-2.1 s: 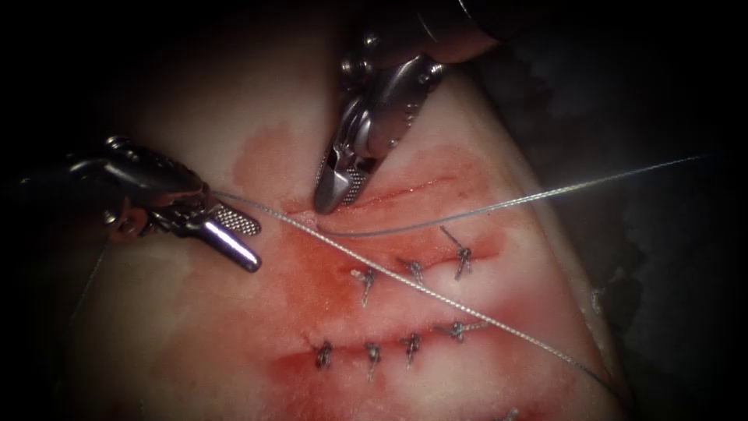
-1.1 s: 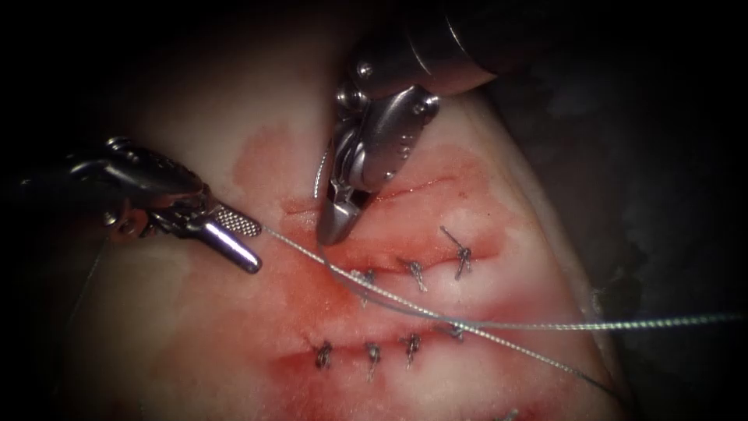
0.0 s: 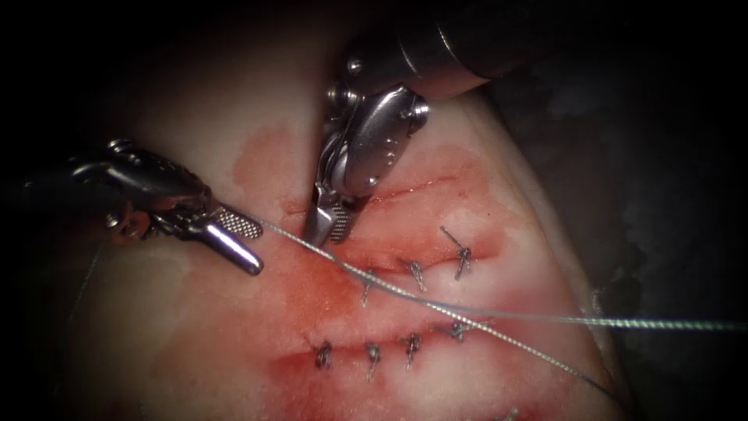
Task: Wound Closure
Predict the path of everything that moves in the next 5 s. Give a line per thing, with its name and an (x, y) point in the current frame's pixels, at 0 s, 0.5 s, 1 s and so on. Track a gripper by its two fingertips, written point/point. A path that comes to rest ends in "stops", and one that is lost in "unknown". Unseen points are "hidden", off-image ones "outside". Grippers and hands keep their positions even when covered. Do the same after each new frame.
braided suture thread: (418, 290) (418, 260) (400, 236) (395, 234) (396, 234) (397, 234) (397, 236) (397, 242) stops
right gripper: (311, 247)/(337, 241) (368, 240)/(378, 239) (499, 247)/(506, 251) (604, 289)/(609, 294) outside outside outside outside (369, 129)/(375, 136) (365, 194)/(372, 201) (366, 247)/(374, 254)

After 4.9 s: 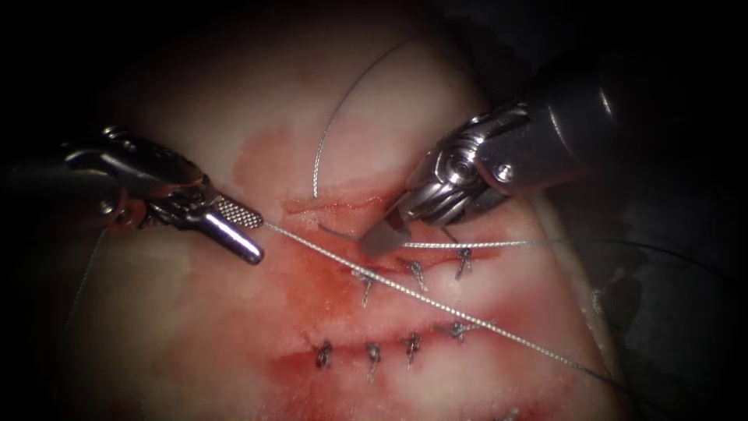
left gripper: (262, 222)/(259, 260) (261, 222)/(259, 260) (259, 213)/(257, 250) (256, 203)/(255, 239) (256, 203)/(257, 239) (256, 204)/(257, 239) (256, 204)/(258, 239) (256, 204)/(258, 239) (257, 201)/(260, 237) (257, 199)/(261, 235) (302, 179)/(308, 223)
right gripper: (362, 247)/(370, 254) (383, 247)/(391, 254) (471, 263)/(476, 269) (592, 288)/(596, 294) (644, 307)/(647, 312) (690, 317)/(692, 323) outside outside outside outside outside

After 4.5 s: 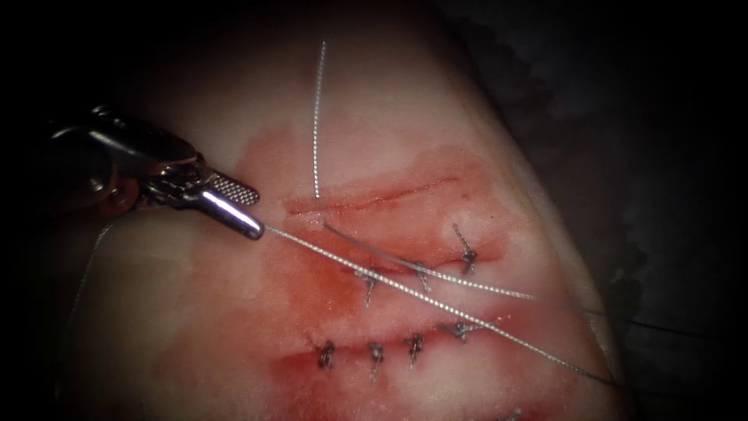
braided suture thread: (393, 257) (396, 249) (396, 244) (393, 244) (393, 244) (393, 244) (393, 244) (393, 244) (394, 243) (372, 242) (315, 240)
left gripper: (257, 199)/(261, 235) (302, 179)/(308, 223) (334, 159)/(341, 209) (344, 139)/(351, 191) (454, 108)/(466, 151) (614, 66)/(623, 85) (698, 69)/(703, 93) (709, 102)/(712, 122) (712, 120)/(714, 136) (625, 129)/(625, 136) (401, 94)/(401, 101)
right gripper: outside outside outside outside (486, 3)/(499, 0) outside outside outside outside outside (487, 57)/(497, 14)

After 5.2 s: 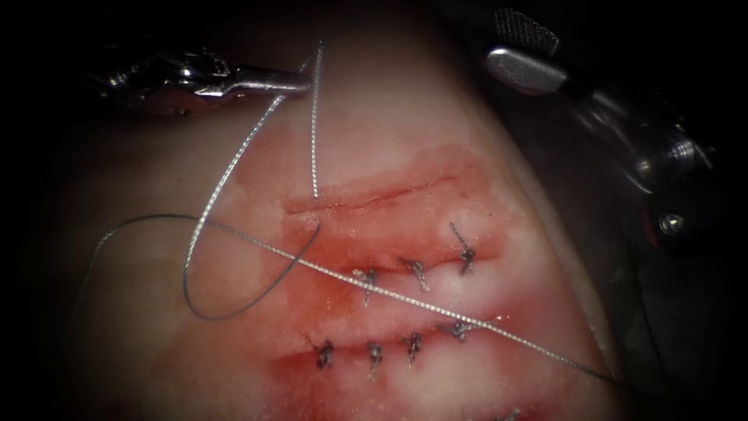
braided suture thread: (292, 239) (322, 229) (345, 228) (332, 225) (339, 226) (344, 226) (342, 222) (340, 218) (339, 216) (337, 218) (335, 221)
left gripper: (311, 81)/(311, 87) (343, 15)/(345, 21) (379, 5)/(381, 11) (333, 27)/(335, 33) (314, 56)/(316, 62) (304, 81)/(305, 87) (326, 86)/(327, 92) (348, 92)/(349, 98) (361, 100)/(362, 107) (334, 122)/(335, 129) (308, 145)/(308, 151)
right gripper: (487, 57)/(497, 14) (349, 166)/(368, 129) (257, 184)/(275, 157) (248, 197)/(255, 174) (252, 171)/(264, 134) (256, 153)/(272, 104) (255, 164)/(275, 117) (255, 176)/(279, 130) (255, 183)/(281, 139) (254, 176)/(276, 134) (254, 168)/(271, 128)

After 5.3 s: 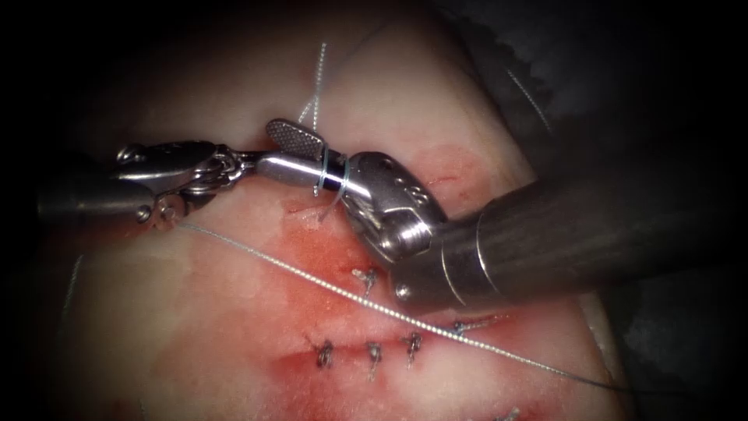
braided suture thread: (334, 222) (332, 221) (330, 220) (332, 221) (332, 225) (328, 223) (325, 222) (322, 224) (320, 231) stops
left gripper: (292, 158)/(292, 164) (282, 150)/(282, 156) (279, 145)/(280, 151) (283, 162)/(284, 168) (273, 189)/(273, 195) (263, 191)/(263, 196) (252, 192)/(252, 198) (256, 185)/(256, 191) (243, 136)/(243, 142) (234, 39)/(235, 44) outside
right gripper: (254, 164)/(268, 125) (286, 130)/(301, 108) (304, 108)/(317, 93) (313, 100)/(326, 86) (325, 109)/(338, 97) (304, 117)/(326, 104) (284, 125)/(313, 110) (280, 115)/(309, 102) (301, 124)/(307, 118) (294, 190)/(298, 183) (307, 247)/(311, 239)

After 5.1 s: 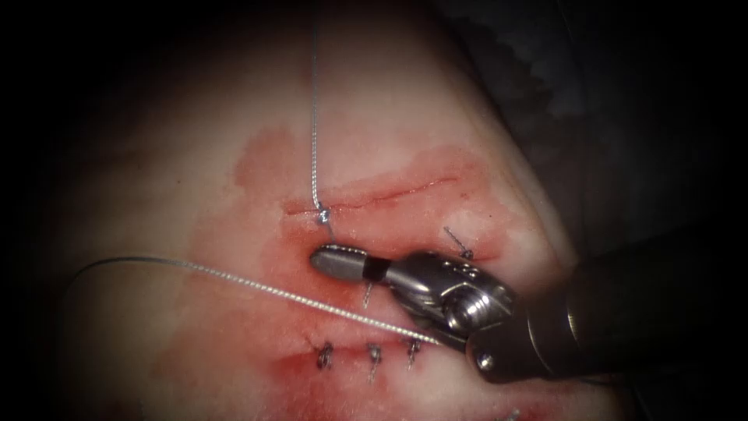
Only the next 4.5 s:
braided suture thread: (316, 234) (317, 238) (318, 242) (318, 238) (318, 236) (328, 253) (340, 269) (344, 267) (345, 247) (344, 243)
left gripper: outside outside outside outside outside outside outside (423, 18)/(425, 22) (337, 97)/(338, 102) (290, 118)/(291, 124)
right gripper: (310, 258)/(313, 250) (307, 288)/(311, 279) (304, 317)/(308, 309) (301, 318)/(305, 309) (298, 322)/(302, 312) (308, 284)/(323, 254) (301, 230)/(328, 181) (246, 152)/(271, 117) (299, 98)/(310, 76) (298, 105)/(316, 78)

